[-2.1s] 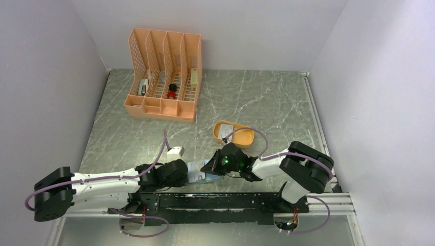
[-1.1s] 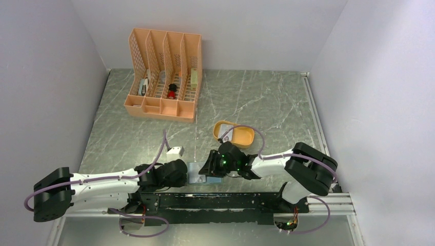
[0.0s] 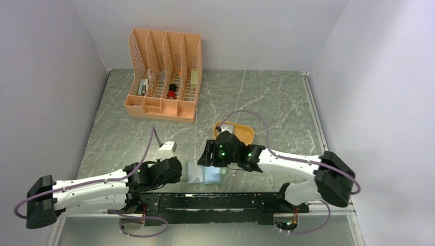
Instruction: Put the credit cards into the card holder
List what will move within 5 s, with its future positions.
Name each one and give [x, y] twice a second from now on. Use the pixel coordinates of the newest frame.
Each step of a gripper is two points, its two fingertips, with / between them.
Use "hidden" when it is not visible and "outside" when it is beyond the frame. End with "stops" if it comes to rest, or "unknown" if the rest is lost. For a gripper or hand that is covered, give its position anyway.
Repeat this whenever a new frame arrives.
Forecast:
robot's left gripper: [180, 173]/[181, 173] [177, 160]/[190, 161] [180, 164]/[192, 166] stops
robot's right gripper: [199, 162]/[208, 163] [231, 128]/[240, 133] [227, 132]/[236, 137] [227, 132]/[234, 135] [229, 132]/[232, 134] [228, 131]/[233, 135] [227, 132]/[234, 136] [226, 132]/[232, 135] [224, 133]/[229, 136] [225, 129]/[233, 134] [221, 130]/[228, 134]

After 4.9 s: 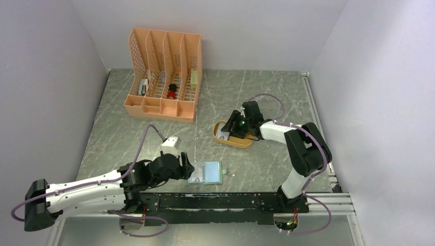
white credit card: [223, 132] [222, 133] [221, 133] [221, 133] [222, 133] [223, 133] [224, 132] [225, 131] [226, 131] [227, 149] [229, 165]
robot's left gripper: [182, 166]/[194, 168] [181, 167]/[193, 168] [181, 167]/[193, 168] [181, 167]/[193, 168] [181, 167]/[193, 169] [181, 167]/[193, 169] [181, 167]/[193, 169] [180, 167]/[192, 169] [180, 164]/[192, 166] [180, 164]/[192, 166] [197, 169]/[208, 172]
robot's right gripper: [221, 130]/[229, 134] [221, 131]/[229, 135] [221, 133]/[230, 137] [222, 134]/[228, 136] [225, 134]/[230, 137] [228, 135]/[230, 136] [229, 133]/[230, 134] [230, 130]/[230, 131] [229, 127]/[229, 127] [225, 129]/[225, 129] [231, 165]/[231, 165]

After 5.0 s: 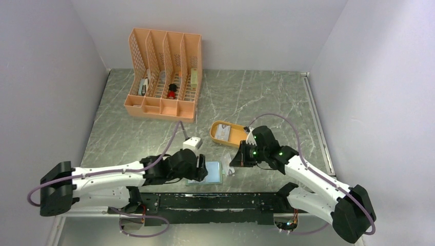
white credit card: [228, 165] [231, 169] [231, 172] [229, 176] [228, 178] [226, 181] [229, 178] [233, 175] [234, 174] [231, 176] [227, 178]
robot's left gripper: [196, 169]/[207, 173] [207, 168]/[218, 172] [206, 169]/[216, 173] [208, 169]/[210, 170] [209, 169]/[209, 169] [205, 170]/[211, 172] [205, 170]/[214, 173] [210, 167]/[221, 172] [211, 168]/[218, 172] [214, 170]/[216, 170] [213, 169]/[213, 169]
robot's right gripper: [230, 164]/[231, 164] [235, 169]/[235, 169] [233, 171]/[233, 171] [232, 175]/[232, 175] [232, 180]/[232, 180] [228, 181]/[228, 181] [229, 179]/[230, 179] [236, 173]/[236, 173] [237, 174]/[237, 174] [234, 176]/[234, 176] [229, 177]/[229, 177]

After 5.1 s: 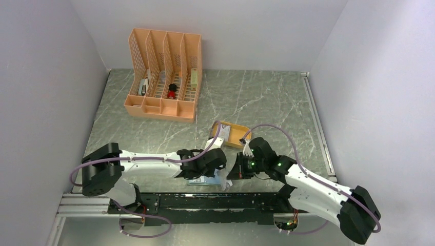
white credit card: [226, 179] [220, 179] [215, 179] [211, 178] stops
robot's left gripper: [212, 169]/[212, 169] [211, 169]/[211, 169] [207, 167]/[213, 169] [198, 164]/[205, 166] [192, 170]/[195, 171] [190, 171]/[191, 172] [185, 172]/[186, 172] [179, 175]/[180, 175] stops
robot's right gripper: [228, 178]/[228, 178] [222, 179]/[222, 179] [217, 179]/[217, 179] [212, 177]/[212, 177] stops

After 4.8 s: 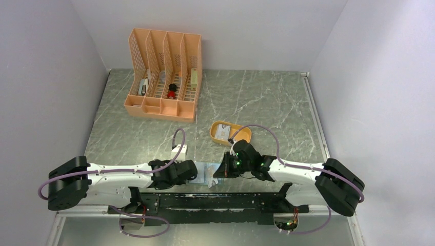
white credit card: [212, 177] [211, 177] [210, 175] [208, 174] [205, 172] [203, 172] [202, 172] [200, 173] stops
robot's left gripper: [180, 175]/[181, 175] [180, 175]/[181, 176] [182, 175]/[182, 175] [184, 175]/[184, 175] [186, 176]/[186, 176] [186, 176]/[186, 176] [186, 176]/[186, 176] [186, 176]/[186, 176] [186, 176]/[186, 176] [181, 175]/[183, 175] [180, 163]/[189, 165]
robot's right gripper: [214, 175]/[214, 175] [214, 176]/[214, 176] [212, 175]/[212, 175] [211, 172]/[211, 172] [210, 170]/[210, 170] [207, 171]/[207, 171] [204, 172]/[208, 173] [202, 173]/[208, 174] [198, 175]/[203, 175] [199, 170]/[209, 170] [227, 125]/[237, 128]

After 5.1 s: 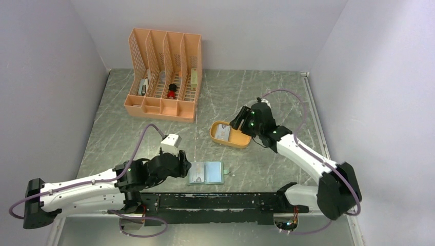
robot's right gripper: [230, 124]/[241, 128] [223, 131]/[233, 135] [221, 131]/[229, 134] [222, 131]/[230, 135] [222, 131]/[230, 135] [219, 131]/[226, 135] [222, 133]/[229, 136] [225, 134]/[229, 136] [227, 134]/[230, 136] [227, 132]/[228, 132] [227, 129]/[228, 130]

